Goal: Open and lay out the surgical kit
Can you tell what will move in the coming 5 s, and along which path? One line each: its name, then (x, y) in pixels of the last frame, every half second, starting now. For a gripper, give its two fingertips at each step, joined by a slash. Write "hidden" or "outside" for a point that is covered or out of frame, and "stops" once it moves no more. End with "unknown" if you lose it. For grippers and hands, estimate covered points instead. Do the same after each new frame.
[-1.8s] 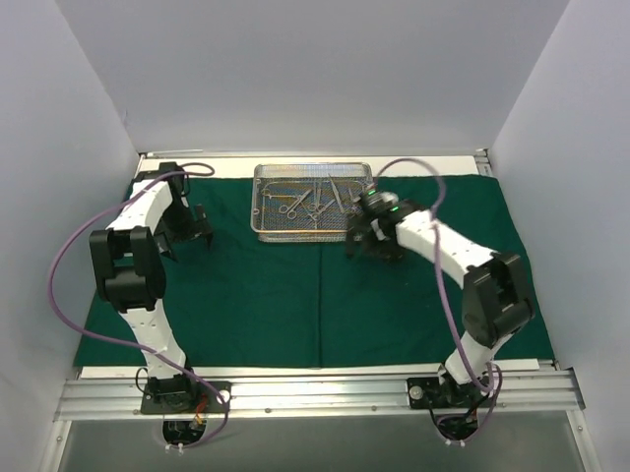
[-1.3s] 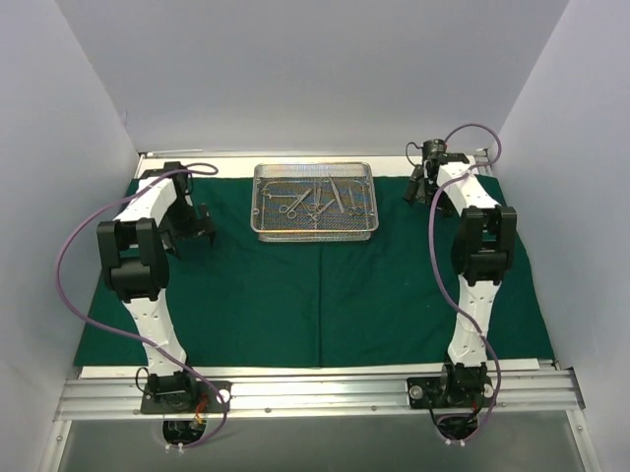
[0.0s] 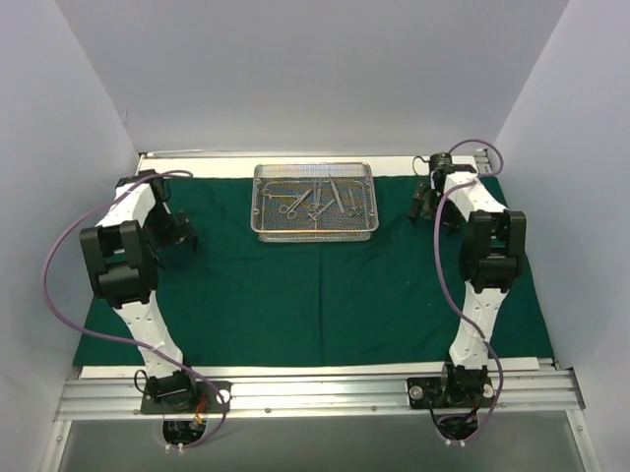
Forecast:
wire mesh instrument tray: (314, 202) (314, 202) (314, 202) (314, 202) (314, 202) (314, 195) (270, 207) (242, 248) (235, 258) stops
long ring-handled forceps: (282, 195) (282, 195) (282, 195) (282, 195) (282, 195) (282, 190) (236, 200) (207, 250) (201, 257) stops
steel surgical scissors: (317, 200) (317, 200) (317, 200) (317, 200) (317, 200) (316, 193) (272, 210) (242, 248) (235, 256) stops
left gripper: (162, 265)/(195, 250) (195, 222)/(221, 203) (237, 218)/(258, 202) (240, 211)/(261, 200) (253, 209)/(258, 204) (252, 203)/(257, 200) (202, 219)/(207, 216) (178, 277)/(183, 274) (172, 274)/(186, 265) (176, 258)/(199, 244) (193, 261)/(209, 251)
right gripper: (411, 222)/(450, 233) (372, 187)/(406, 195) (362, 192)/(392, 197) (358, 196)/(385, 199) (369, 196)/(374, 197) (368, 187)/(373, 188) (326, 194)/(331, 195) (291, 213)/(296, 213) (281, 220)/(299, 217) (285, 222)/(318, 216) (303, 223)/(336, 217)

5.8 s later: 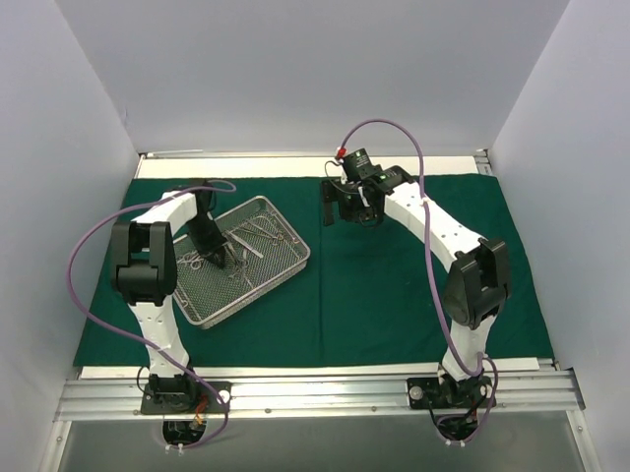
long ring-handled forceps: (201, 255) (200, 238) (235, 237) (272, 217) (285, 206) (283, 204) (277, 203) (274, 211) (274, 210) (276, 207) (277, 204)
left gripper: (219, 266)/(224, 264) (218, 246)/(223, 243) (241, 241)/(245, 237) (273, 220)/(275, 216) (286, 208)/(287, 204) (284, 207)/(284, 203) (279, 207)/(279, 204) (278, 216)/(278, 212) (277, 215)/(277, 211) (278, 212)/(278, 208) (280, 209)/(280, 205)
right gripper: (328, 225)/(362, 221) (318, 215)/(350, 211) (300, 211)/(324, 206) (290, 194)/(302, 189) (272, 215)/(287, 194) (281, 210)/(294, 193) (300, 195)/(309, 188) (282, 217)/(284, 188) (268, 225)/(271, 195) (262, 230)/(270, 201) (263, 231)/(276, 205)

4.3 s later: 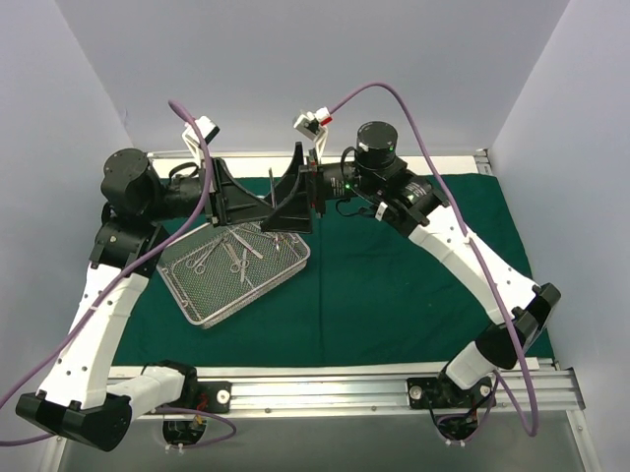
long ring-handled forceps: (275, 209) (277, 205) (278, 204) (297, 209) (319, 215) (330, 213) (325, 210) (319, 206) (317, 203) (315, 200) (309, 201)
left gripper: (277, 214)/(277, 210) (280, 209)/(280, 206) (281, 208)/(281, 205) (264, 217)/(272, 211) (244, 228)/(262, 218) (253, 238)/(271, 229) (281, 242)/(295, 235) (300, 241)/(312, 236) (297, 239)/(309, 235) (294, 237)/(306, 233) (291, 236)/(303, 233)
right gripper: (261, 229)/(265, 200) (263, 230)/(277, 202) (263, 231)/(275, 209) (283, 224)/(290, 210) (306, 215)/(310, 210) (318, 211)/(321, 207) (314, 206)/(317, 203) (308, 201)/(311, 198) (305, 197)/(308, 194) (300, 194)/(304, 191) (297, 198)/(300, 195)

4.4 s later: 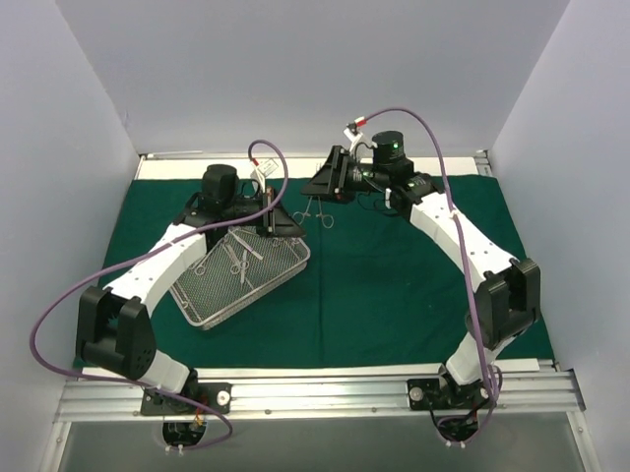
long ring-handled forceps: (316, 200) (311, 201) (305, 202) (300, 204) (301, 202) (301, 203) (299, 203) (310, 208) (392, 219) (459, 245) (473, 284)
left gripper: (294, 237)/(306, 233) (292, 236)/(303, 233) (289, 236)/(301, 232) (286, 235)/(298, 232) (286, 234)/(298, 231) (286, 233)/(298, 230) (285, 232)/(297, 230) (282, 234)/(294, 232) (258, 237)/(275, 233) (239, 245)/(260, 239) (238, 247)/(259, 240)
right gripper: (301, 193)/(304, 190) (298, 197)/(301, 194) (294, 201)/(298, 199) (291, 205)/(295, 203) (293, 203)/(297, 201) (294, 204)/(298, 202) (293, 204)/(297, 202) (306, 211)/(310, 209) (388, 224)/(393, 223) (455, 250)/(460, 250) (471, 287)/(476, 287)

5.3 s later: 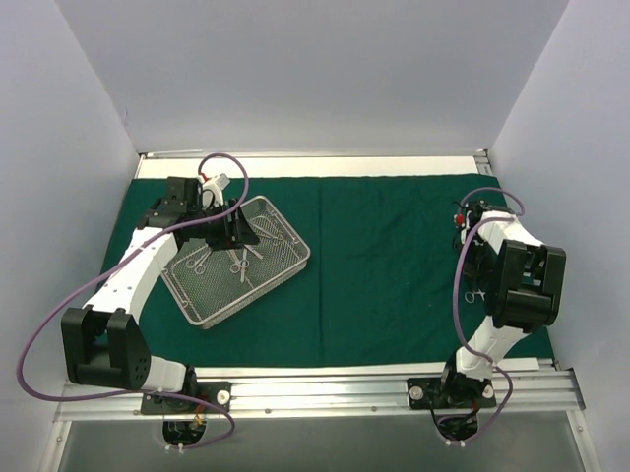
steel surgical scissors: (233, 257) (233, 257) (233, 257) (233, 257) (233, 257) (232, 257) (231, 257) (231, 256) (232, 253) (233, 244) (239, 236)
left gripper: (238, 248)/(260, 241) (229, 242)/(251, 237) (219, 237)/(242, 232) (211, 238)/(235, 234) (205, 245)/(231, 241) (204, 253)/(226, 250) (217, 260)/(226, 257) (220, 258)/(236, 259) (223, 253)/(242, 256) (228, 247)/(240, 246) (238, 240)/(242, 237)
right gripper: (470, 283)/(475, 283) (423, 247)/(439, 246) (376, 211)/(402, 209) (349, 207)/(380, 203) (342, 232)/(373, 227) (342, 242)/(374, 237) (345, 245)/(376, 241) (344, 242)/(376, 239) (339, 238)/(369, 235) (325, 233)/(353, 229) (307, 225)/(329, 220)

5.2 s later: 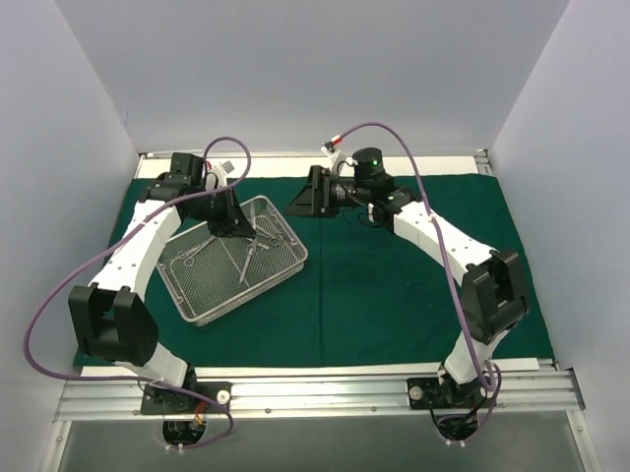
steel surgical scissors: (253, 231) (273, 218) (281, 214) (284, 216) (287, 219) (329, 233) (401, 253) (439, 267) (437, 273) (436, 279) (436, 281)
left gripper: (253, 237)/(256, 233) (273, 229)/(274, 225) (281, 225)/(282, 222) (282, 227)/(284, 223) (281, 229)/(286, 225) (270, 239)/(279, 234) (252, 252)/(266, 248) (243, 261)/(259, 257) (245, 260)/(262, 255) stops
right gripper: (285, 213)/(299, 207) (277, 209)/(286, 203) (273, 213)/(279, 207) (274, 215)/(278, 210) (276, 214)/(279, 210) (318, 227)/(322, 225) (393, 247)/(397, 246) (432, 262)/(437, 262) (430, 269)/(435, 269) (428, 270)/(439, 271) (428, 261)/(449, 264)

